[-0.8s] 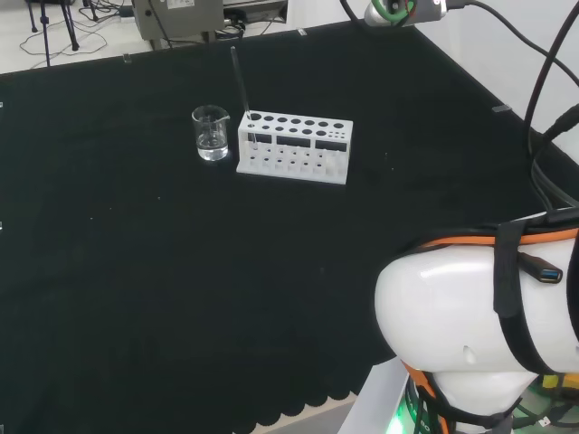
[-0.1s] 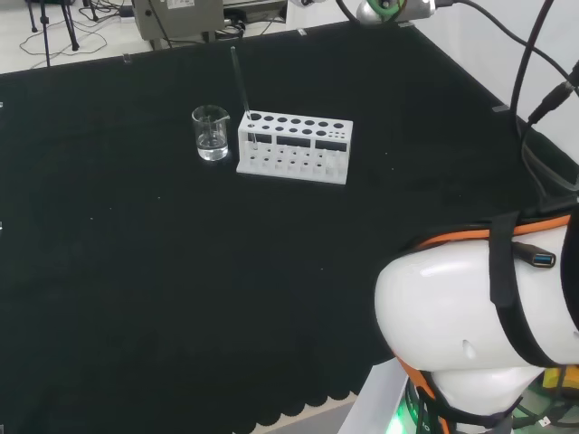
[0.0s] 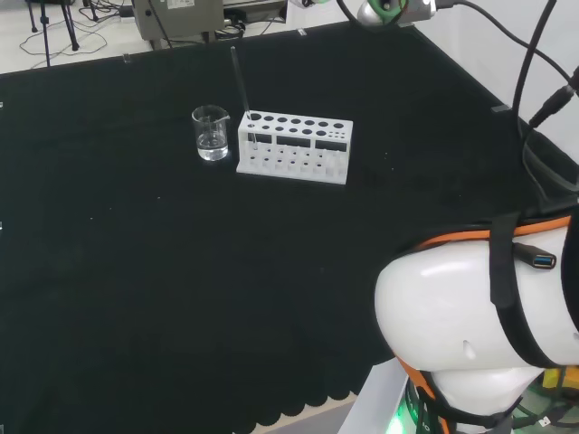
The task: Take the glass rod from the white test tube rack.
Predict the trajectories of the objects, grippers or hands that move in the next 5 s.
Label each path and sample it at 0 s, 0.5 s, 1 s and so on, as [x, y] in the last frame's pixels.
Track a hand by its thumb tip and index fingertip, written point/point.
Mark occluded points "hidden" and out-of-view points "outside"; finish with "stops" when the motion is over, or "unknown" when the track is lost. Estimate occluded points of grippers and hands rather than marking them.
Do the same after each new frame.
robot hand with white fingertips: [308, 3]/[298, 2] outside outside outside [252, 13]/[241, 12] [239, 27]/[228, 27] [228, 40]/[217, 42] [225, 47]/[214, 50] [232, 48]/[220, 51] [237, 51]/[226, 53] [237, 57]/[227, 60]

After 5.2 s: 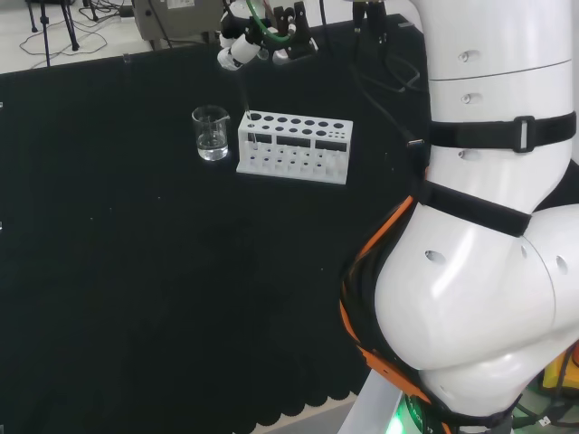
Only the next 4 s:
clear glass rod: [244, 99] [244, 99] [244, 99] [244, 99] [244, 99] [247, 96] [246, 73] [244, 58] [250, 44]
robot hand with white fingertips: [236, 60]/[226, 61] [238, 63]/[228, 66] [242, 67]/[232, 69] [242, 69]/[232, 70] [239, 70]/[229, 71] [242, 69]/[234, 72] [244, 50]/[237, 52] [244, 27]/[237, 27] [253, 9]/[244, 11]

